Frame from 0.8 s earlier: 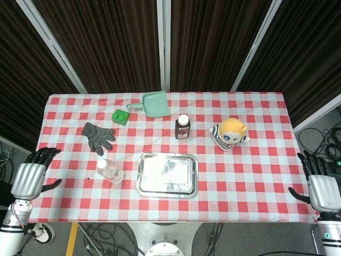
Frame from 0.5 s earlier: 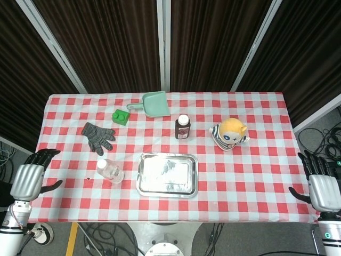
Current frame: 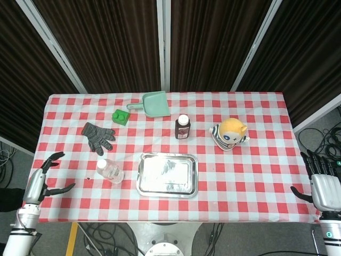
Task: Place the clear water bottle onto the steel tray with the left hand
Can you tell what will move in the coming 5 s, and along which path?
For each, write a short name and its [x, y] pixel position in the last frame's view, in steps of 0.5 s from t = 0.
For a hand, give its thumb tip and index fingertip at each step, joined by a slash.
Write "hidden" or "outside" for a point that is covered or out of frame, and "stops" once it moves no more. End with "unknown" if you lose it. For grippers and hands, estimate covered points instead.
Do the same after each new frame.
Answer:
clear water bottle: [111, 171] [111, 171] [111, 172] [110, 173] [108, 170] [109, 157] [113, 152] [124, 146] [112, 131] [116, 135] [122, 139]
left robot hand: [75, 183]/[65, 154] [103, 183]/[92, 152] [112, 180]/[105, 156] [119, 178]/[114, 160] [117, 172]/[112, 161] [120, 160]/[115, 147] [125, 157]/[121, 144] [137, 153]/[134, 139] [126, 137]/[121, 123] [129, 141]/[125, 127] [134, 145]/[131, 131]

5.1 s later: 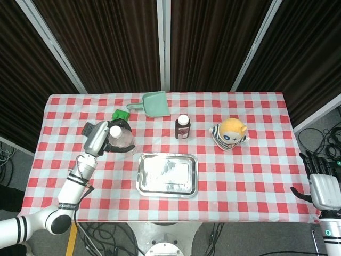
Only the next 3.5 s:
clear water bottle: [122, 139] [146, 160] [152, 166] [155, 171] stops
left robot hand: [135, 146]/[132, 131] [157, 167]/[155, 153] [164, 174]/[161, 159] [165, 179]/[164, 165] [166, 181]/[168, 162] [167, 179]/[170, 146] [157, 166]/[161, 130] [119, 137]/[119, 104]

